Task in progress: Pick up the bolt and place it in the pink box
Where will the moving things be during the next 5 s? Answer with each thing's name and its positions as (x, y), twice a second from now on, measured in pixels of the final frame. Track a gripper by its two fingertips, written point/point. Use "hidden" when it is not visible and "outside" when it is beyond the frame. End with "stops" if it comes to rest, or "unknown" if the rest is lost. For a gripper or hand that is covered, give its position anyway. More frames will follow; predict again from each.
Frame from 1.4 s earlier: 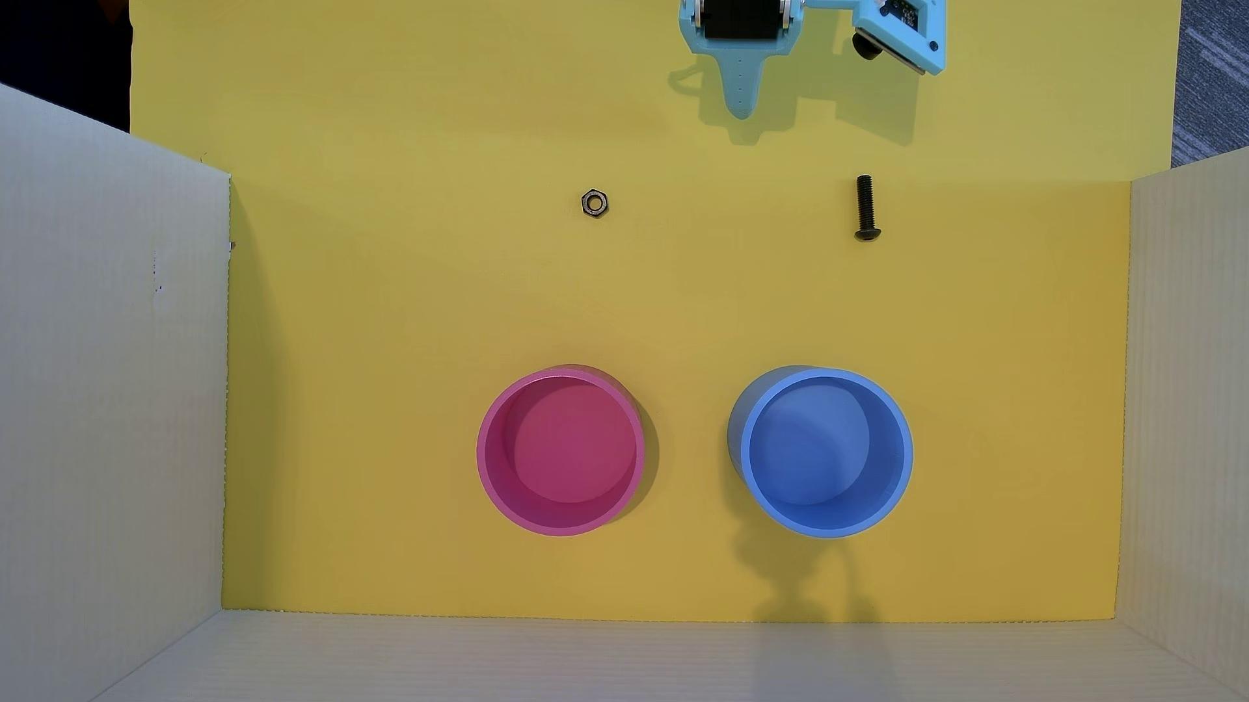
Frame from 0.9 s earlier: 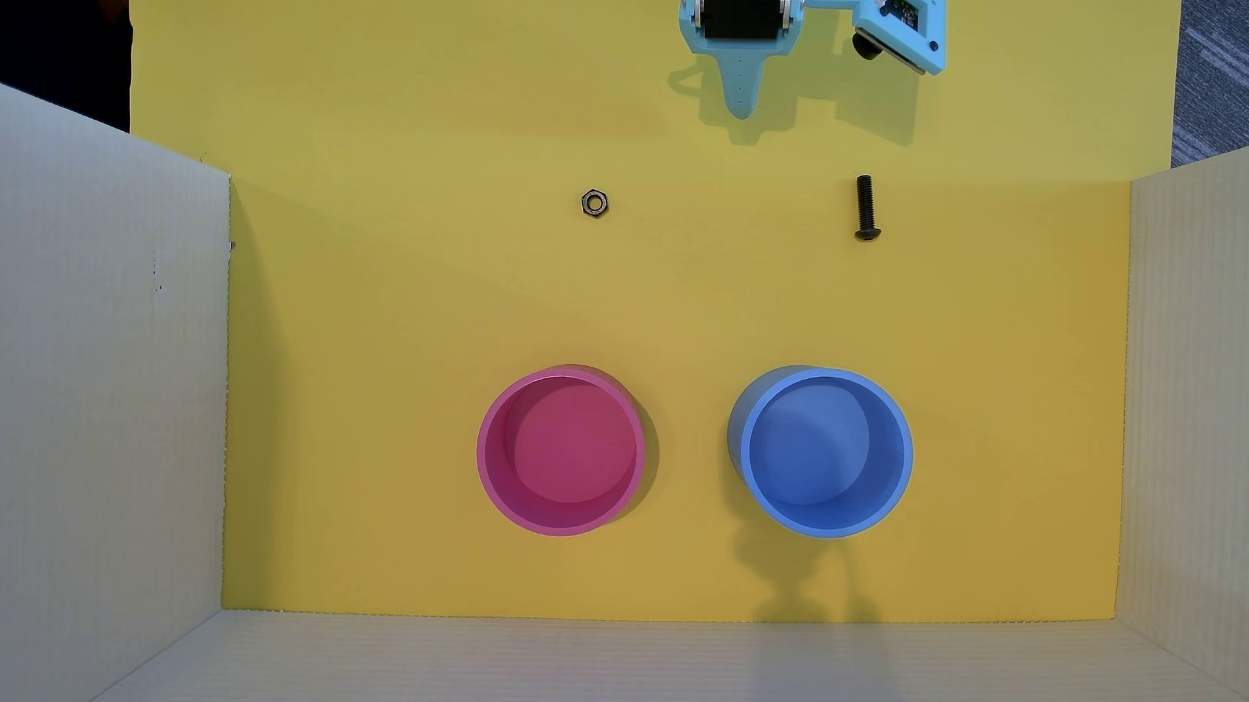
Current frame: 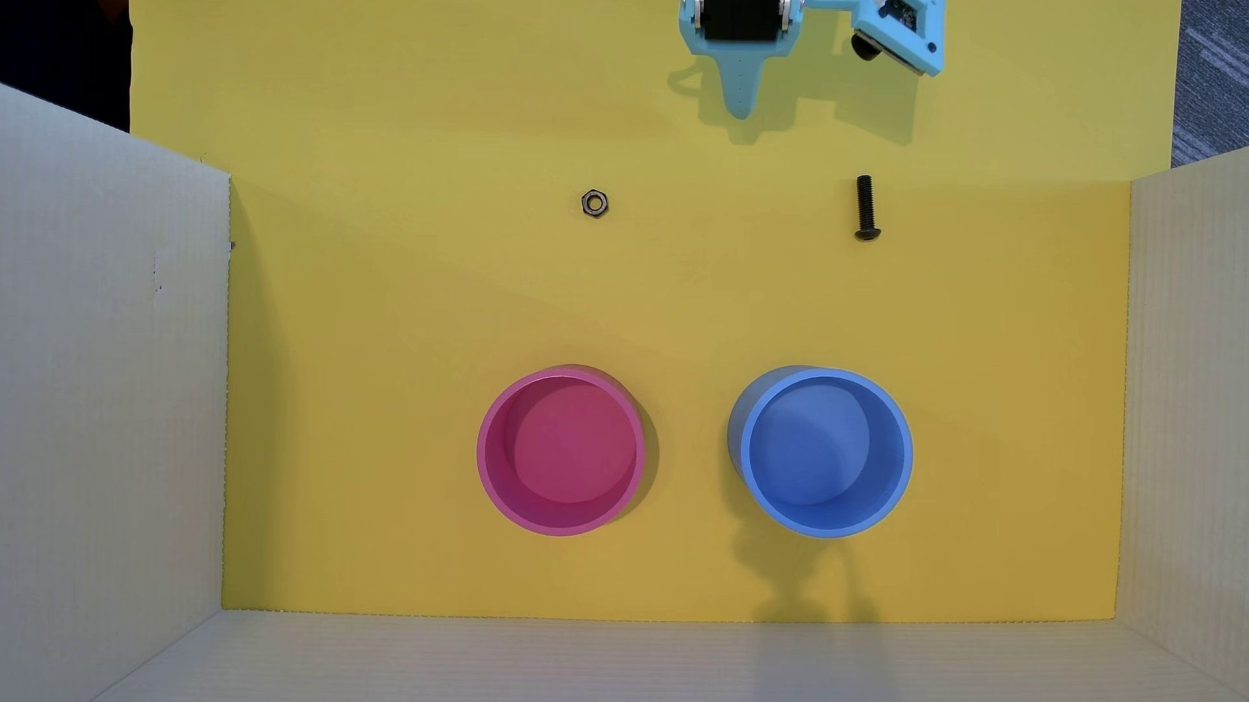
black bolt: (866, 209) (866, 209) (866, 209) (861, 209) (833, 205) (790, 185) (767, 138) (763, 107) (764, 130) (770, 149) hidden
gripper: (737, 102)/(737, 102) (760, 121)/(760, 121) (771, 165)/(771, 166) (780, 199)/(781, 200) (844, 148)/(845, 148) (808, 149)/(858, 180) (764, 133)/(799, 180) (766, 130)/(786, 186) (760, 107)/(777, 165) (751, 84)/(771, 141) (747, 99)/(771, 149)

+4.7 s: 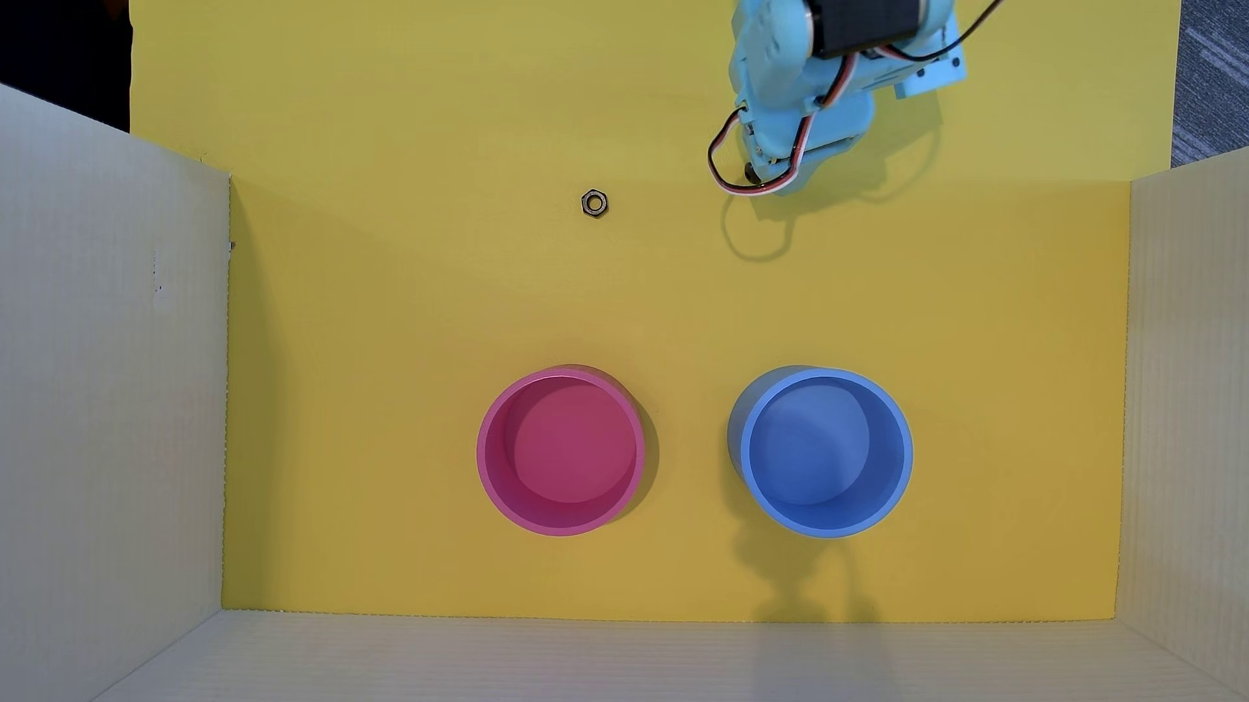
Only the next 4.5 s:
black bolt: (773, 156) hidden hidden hidden hidden hidden (601, 445) (599, 421) stops
gripper: (748, 81)/(772, 135) (752, 111)/(758, 124) (752, 123)/(754, 128) (660, 254)/(660, 259) (619, 359)/(619, 365) (596, 421)/(594, 432) (624, 362)/(624, 367) (725, 226)/(726, 227) (776, 185)/(776, 185) (747, 125)/(747, 126)

